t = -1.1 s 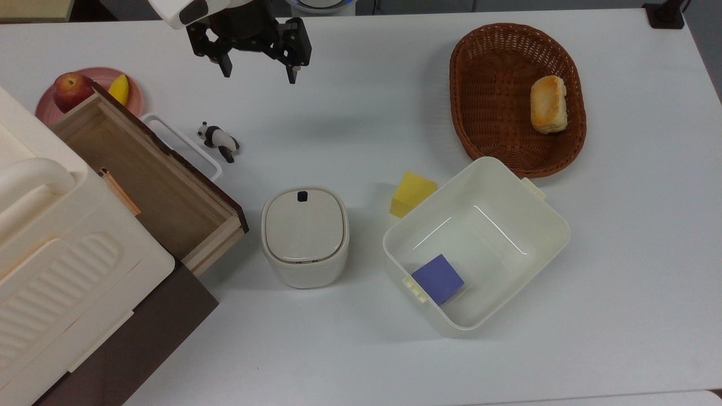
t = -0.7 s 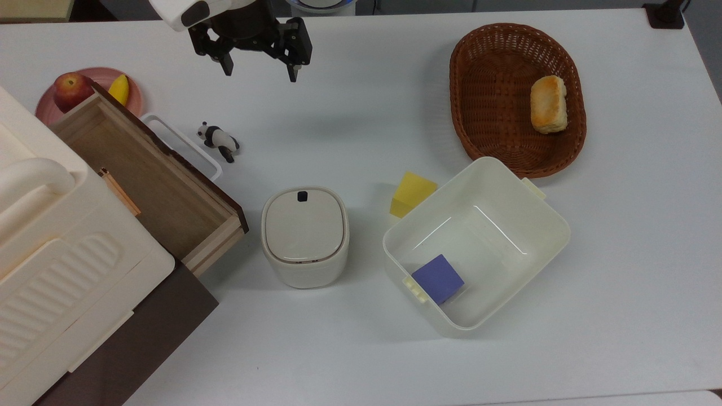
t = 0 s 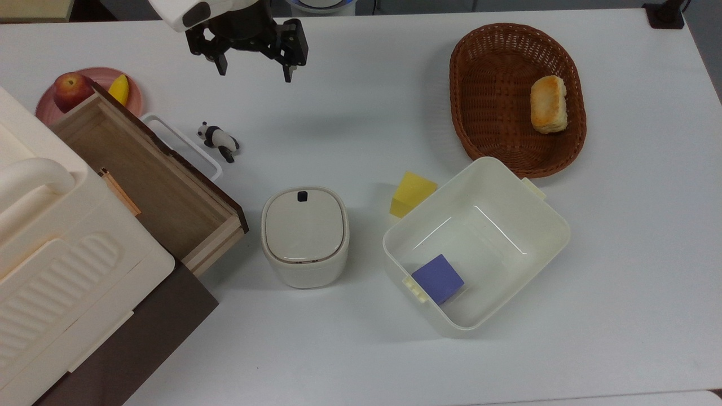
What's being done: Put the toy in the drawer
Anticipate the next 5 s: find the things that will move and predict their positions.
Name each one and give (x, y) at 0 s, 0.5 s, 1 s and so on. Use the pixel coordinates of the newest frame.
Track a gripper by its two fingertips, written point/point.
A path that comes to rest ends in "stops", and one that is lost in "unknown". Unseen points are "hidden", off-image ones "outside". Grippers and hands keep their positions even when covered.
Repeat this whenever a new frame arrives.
black and white toy panda: (219, 141) (219, 141) (219, 141) (219, 141) (217, 139) (218, 125) (202, 106) (161, 125) (140, 153) (140, 182) (141, 185)
gripper: (227, 70)/(286, 76) (216, 92)/(272, 80) (217, 131)/(262, 109) (224, 153)/(261, 129) (225, 159)/(245, 146) (227, 142)/(243, 134) (214, 120)/(234, 112) (121, 140)/(146, 136) (122, 173)/(150, 170) (99, 152)/(167, 151) (186, 69)/(249, 67)

